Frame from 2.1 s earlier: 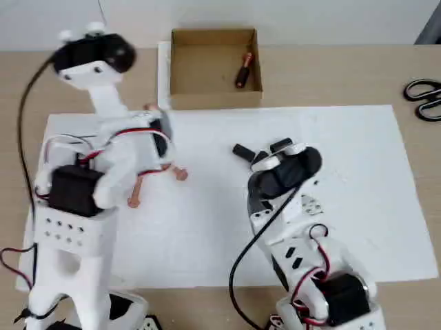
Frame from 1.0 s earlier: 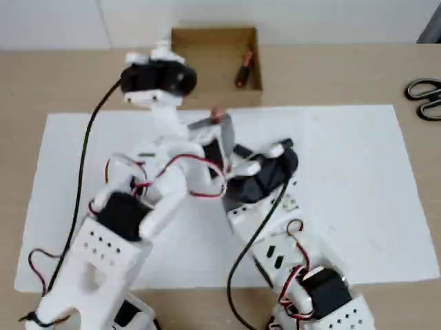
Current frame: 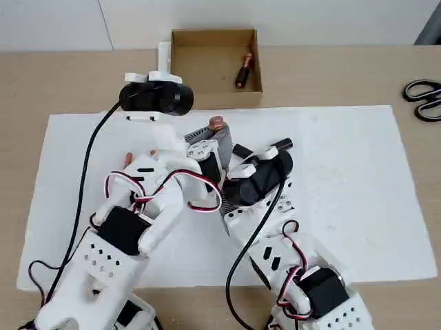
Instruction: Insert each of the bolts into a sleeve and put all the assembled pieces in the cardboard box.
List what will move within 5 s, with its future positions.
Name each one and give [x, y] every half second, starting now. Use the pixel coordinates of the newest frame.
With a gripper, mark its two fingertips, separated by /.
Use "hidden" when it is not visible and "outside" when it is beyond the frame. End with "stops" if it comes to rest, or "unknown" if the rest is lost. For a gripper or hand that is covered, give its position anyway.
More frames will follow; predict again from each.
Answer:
copper bolt 1: [222, 149] [224, 158] [226, 167] [227, 176] [227, 181] [226, 187] [225, 189] [225, 191] [227, 194] [230, 198] [255, 177]
left gripper: [212, 131]/[224, 129] [215, 141]/[226, 140] [217, 151]/[229, 151] [220, 162]/[232, 162] [219, 168]/[230, 168] [218, 175]/[229, 175] [216, 177]/[227, 177] [215, 178]/[229, 182] [211, 179]/[229, 188] [206, 179]/[228, 193] [157, 183]/[175, 191]
right gripper: [222, 196]/[237, 190] [222, 196]/[237, 190] [222, 197]/[238, 191] [223, 197]/[238, 191] [222, 198]/[237, 192] [221, 199]/[236, 193] [219, 201]/[234, 195] [220, 201]/[234, 195] [221, 201]/[236, 195] [223, 200]/[238, 194] [248, 180]/[262, 175]

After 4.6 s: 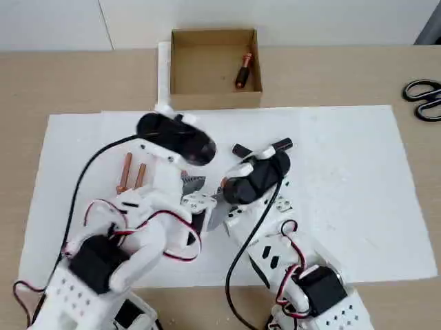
copper bolt 1: [231, 199] [262, 171] [292, 144] hidden hidden hidden hidden [217, 75] stops
black sleeve 1: [231, 198] hidden hidden hidden hidden hidden hidden [216, 76] stops
left gripper: [205, 179]/[228, 194] [145, 184]/[162, 191] [85, 189]/[96, 188] [75, 193]/[85, 190] [77, 195]/[86, 192] [78, 195]/[87, 192] [78, 195]/[87, 192] [78, 195]/[88, 193] [80, 198]/[90, 196] stops
right gripper: [224, 200]/[238, 194] [254, 175]/[268, 170] [283, 151]/[299, 147] [257, 88]/[271, 85] [224, 56]/[238, 53] [209, 71]/[227, 68] [215, 62]/[238, 57] [244, 52]/[268, 46] [264, 72]/[291, 68] [266, 116]/[292, 112] [259, 141]/[283, 137]

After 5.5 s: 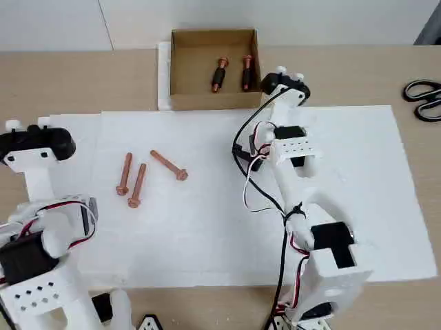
black sleeve 2: [259, 162] [260, 163] [260, 164] [259, 164] [258, 163] [258, 162] [260, 164] [267, 173] [271, 186] [272, 197] [273, 194]
right gripper: [251, 153]/[274, 147] [252, 148]/[275, 144] [256, 149]/[277, 145] [251, 155]/[273, 154] [247, 160]/[269, 160] [248, 162]/[269, 163] [250, 164]/[268, 164] [258, 173]/[274, 171] [263, 185]/[279, 182] [264, 196]/[280, 193] [265, 194]/[281, 191]

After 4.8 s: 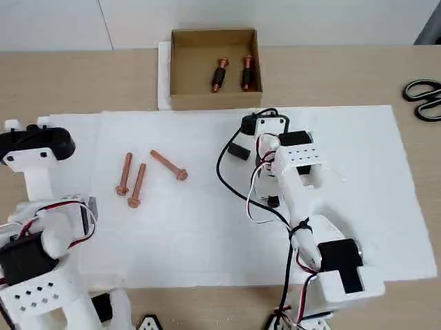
black sleeve 2: [272, 197] [274, 190] [276, 183] [278, 178] [280, 180] [281, 182] [281, 183] [281, 184] [281, 184] [281, 188] [281, 181]
copper bolt 2: [125, 175] [125, 175] [125, 175] [125, 175] [125, 175] [121, 168] [113, 157] [105, 146] [125, 153] [131, 153] [132, 152]
left gripper: [83, 201]/[93, 199] [83, 201]/[93, 199] [83, 201]/[93, 199] [87, 197]/[98, 196] [107, 180]/[125, 181] [112, 167]/[130, 169] [106, 155]/[120, 158] [101, 144]/[111, 146] [121, 151]/[123, 161] [121, 148]/[122, 159] [109, 123]/[115, 133]
right gripper: [264, 197]/[280, 194] [266, 190]/[282, 187] [268, 184]/[284, 181] [270, 180]/[286, 176] [272, 183]/[288, 178] [273, 184]/[289, 179] [273, 185]/[289, 180] [273, 186]/[289, 181] [273, 186]/[289, 181] [273, 190]/[289, 185] [273, 184]/[289, 178]

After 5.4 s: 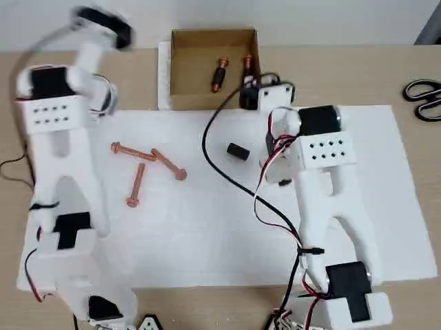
black sleeve 2: [281, 176] [240, 147] hidden hidden hidden hidden hidden hidden hidden hidden hidden
copper bolt 2: [133, 151] [133, 151] [133, 151] [133, 151] [133, 151] [133, 151] [133, 151] [133, 151] [134, 152] [131, 153] [136, 135]
left gripper: [101, 103]/[109, 113] [39, 113]/[50, 112] [0, 179]/[6, 178] outside [47, 217]/[59, 219] [104, 186]/[126, 171] [119, 167]/[136, 142] [113, 162]/[125, 139] [116, 158]/[126, 141] [119, 150]/[126, 143] [124, 130]/[131, 123]
right gripper: [273, 179]/[289, 173] [233, 153]/[247, 142] [286, 164]/[300, 153] [332, 204]/[347, 193] [341, 210]/[355, 202] [333, 213]/[349, 207] [329, 212]/[345, 207] stops

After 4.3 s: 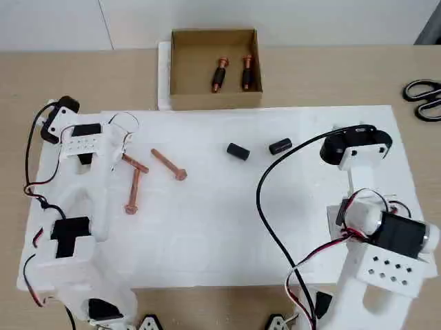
black sleeve 2: hidden hidden hidden [289, 198] [281, 191] [269, 178] [259, 181] [254, 184] stops
copper bolt 2: [128, 159] [134, 142] [136, 122] [136, 100] [150, 97] [171, 106] [207, 117] [230, 124] [243, 144] [251, 149] [254, 150]
left gripper: [117, 157]/[123, 151] [122, 138]/[129, 131] [126, 116]/[135, 110] [124, 86]/[136, 82] [136, 79]/[148, 75] [159, 89]/[172, 86] [197, 99]/[209, 97] [221, 106]/[233, 105] [235, 129]/[247, 129] [244, 132]/[255, 133] [246, 134]/[258, 135]
right gripper: [329, 211]/[345, 206] [329, 211]/[345, 206] [324, 207]/[340, 202] [296, 204]/[312, 197] [273, 196]/[288, 189] [262, 183]/[277, 176] [251, 184]/[267, 179] [245, 187]/[261, 182] stops

